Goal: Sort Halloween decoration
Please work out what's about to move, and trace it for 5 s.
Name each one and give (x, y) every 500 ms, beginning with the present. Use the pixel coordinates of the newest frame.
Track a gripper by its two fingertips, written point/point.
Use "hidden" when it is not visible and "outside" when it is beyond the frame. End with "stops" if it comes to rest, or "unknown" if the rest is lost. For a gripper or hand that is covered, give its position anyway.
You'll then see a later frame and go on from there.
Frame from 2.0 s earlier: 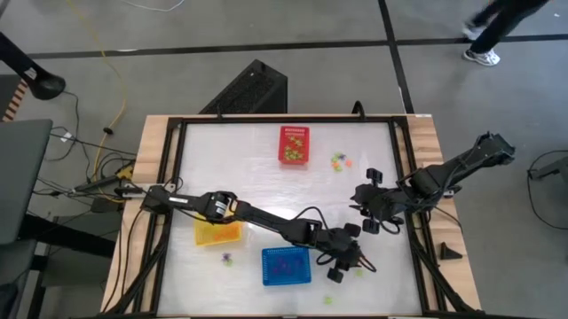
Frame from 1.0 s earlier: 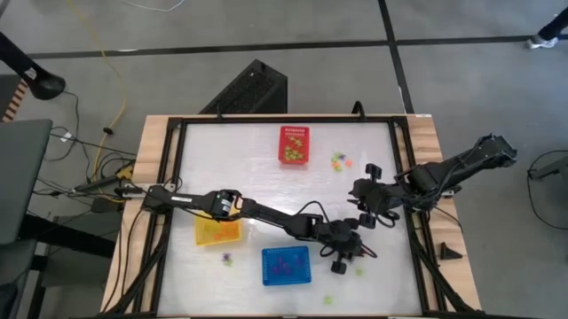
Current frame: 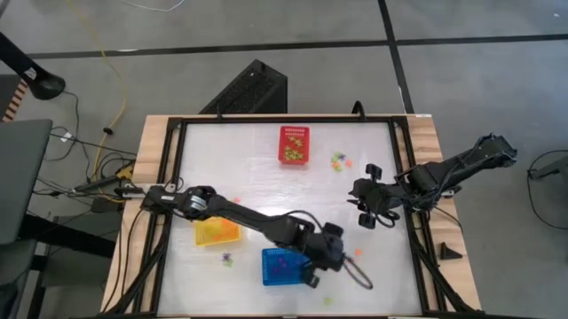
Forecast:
robot's left gripper: (340, 262)/(340, 262) (284, 234)/(284, 234) (240, 216)/(240, 216) (219, 215)/(219, 216) (221, 213)/(223, 220) (270, 184)/(272, 192) (336, 186)/(336, 194) (374, 212)/(373, 221) (367, 220)/(366, 228) (370, 219)/(369, 227) (374, 218)/(373, 226)
robot's right gripper: (347, 201)/(348, 194) (347, 202)/(349, 195) (349, 206)/(350, 199) (346, 201)/(348, 194) (346, 201)/(348, 194) (346, 200)/(347, 193) (353, 200)/(354, 193) (360, 200)/(361, 193) (365, 181)/(368, 175) stops

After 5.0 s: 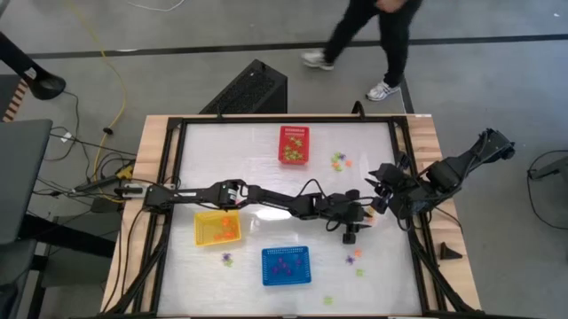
orange pumpkin decoration: (371, 219) (370, 218) (366, 212) hidden (365, 230) hidden hidden hidden hidden hidden hidden
robot's left gripper: (374, 218)/(373, 226) (369, 214)/(369, 222) (368, 205)/(369, 212) (367, 206)/(367, 206) (366, 229)/(366, 229) (334, 231)/(334, 231) (297, 214)/(297, 214) (259, 209)/(259, 209) (225, 220)/(225, 220) (223, 220)/(224, 225) (222, 221)/(224, 229)
robot's right gripper: (365, 177)/(368, 171) (361, 178)/(364, 172) (361, 176)/(365, 169) (361, 176)/(365, 169) (360, 183)/(363, 176) (359, 189)/(362, 182) (359, 189)/(362, 182) (360, 192)/(362, 185) (358, 180)/(362, 174) stops

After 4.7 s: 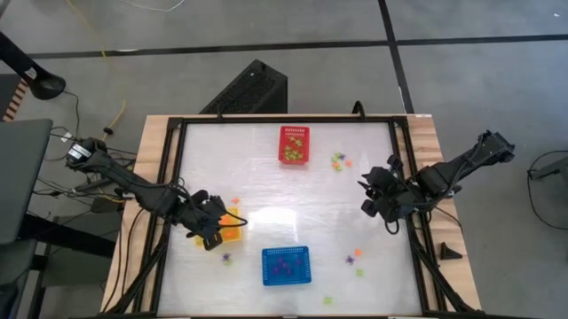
robot's left gripper: (222, 220)/(224, 227) (220, 230)/(222, 237) (229, 236)/(229, 244) (230, 238)/(230, 245) (237, 238)/(236, 246) (235, 225)/(236, 232) (228, 222)/(230, 229) (248, 253)/(245, 261) (244, 271)/(242, 278) (234, 263)/(233, 271) (232, 265)/(231, 270)
robot's right gripper: (357, 180)/(361, 174) (357, 180)/(361, 174) (357, 180)/(361, 174) (357, 180)/(361, 174) (357, 180)/(361, 174) (357, 180)/(361, 174) (357, 180)/(361, 174) (357, 180)/(361, 174) (355, 177)/(359, 171) (353, 169)/(357, 163) (354, 166)/(358, 160)

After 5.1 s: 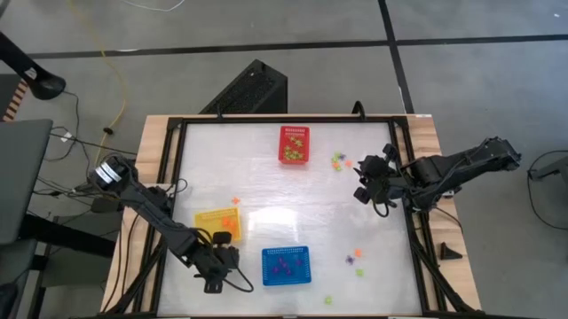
yellow basket: (217, 227) (219, 219) (220, 212) stops
orange pumpkin decoration: (225, 222) (226, 216) (227, 210) stops
orange pumpkin decoration: (232, 226) (232, 220) (233, 214) stops
orange pumpkin decoration: (236, 201) (235, 187) (234, 172) (233, 167) stops
robot's left gripper: (233, 266)/(232, 271) (232, 264)/(231, 268) (241, 263)/(241, 263) (231, 250)/(231, 254) (231, 249)/(231, 259) (230, 250)/(230, 258) (227, 253)/(227, 254) (236, 246)/(236, 246) (233, 251)/(233, 251) (228, 252)/(228, 262) (224, 251)/(224, 261)
robot's right gripper: (354, 167)/(358, 161) (353, 167)/(357, 161) (353, 167)/(357, 161) (353, 167)/(357, 161) (353, 167)/(357, 161) (353, 167)/(357, 161) (353, 167)/(357, 161) (353, 167)/(357, 161) (353, 167)/(357, 161) (337, 189)/(339, 181) (332, 203)/(332, 195)

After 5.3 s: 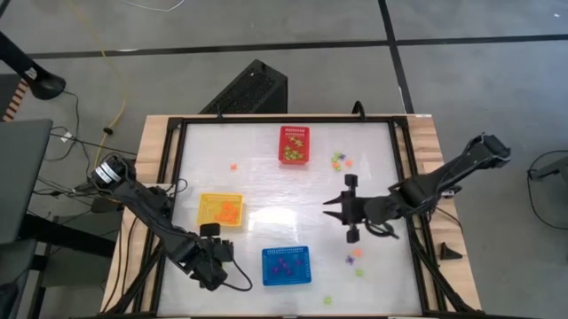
robot's left gripper: (222, 252)/(222, 261) (218, 256)/(218, 265) (221, 259)/(221, 269) (220, 257)/(220, 266) (220, 260)/(220, 264) (220, 261)/(220, 262) (222, 254)/(222, 254) (245, 262)/(245, 262) (276, 260)/(275, 260) (283, 255)/(281, 262) (291, 234)/(290, 242)
robot's right gripper: (323, 209)/(323, 201) (320, 210)/(320, 202) (320, 210)/(320, 202) (320, 210)/(320, 202) (320, 210)/(320, 202) (320, 210)/(320, 202) (320, 210)/(320, 202) (320, 210)/(320, 202) (328, 217)/(327, 209) (342, 230)/(341, 222) (347, 230)/(346, 222)

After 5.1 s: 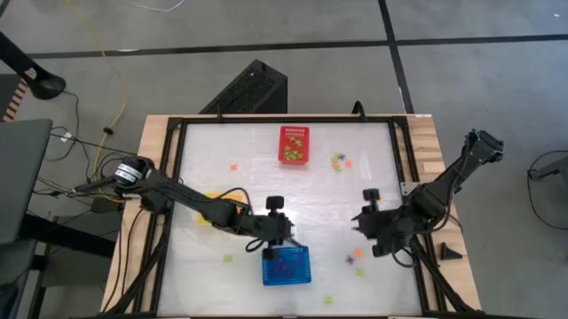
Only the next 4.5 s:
robot's left gripper: (294, 228)/(293, 236) (295, 192)/(295, 200) (256, 164)/(258, 172) (246, 164)/(247, 172) (247, 167)/(248, 174) (247, 167)/(248, 174) (242, 160)/(244, 167) stops
robot's right gripper: (351, 225)/(350, 218) (348, 179)/(351, 173) (338, 169)/(342, 165) (338, 167)/(344, 165) (337, 169)/(342, 166) (338, 171)/(338, 171) (314, 168)/(314, 168) (324, 172)/(328, 169) (325, 175)/(333, 170) (329, 174)/(332, 172)

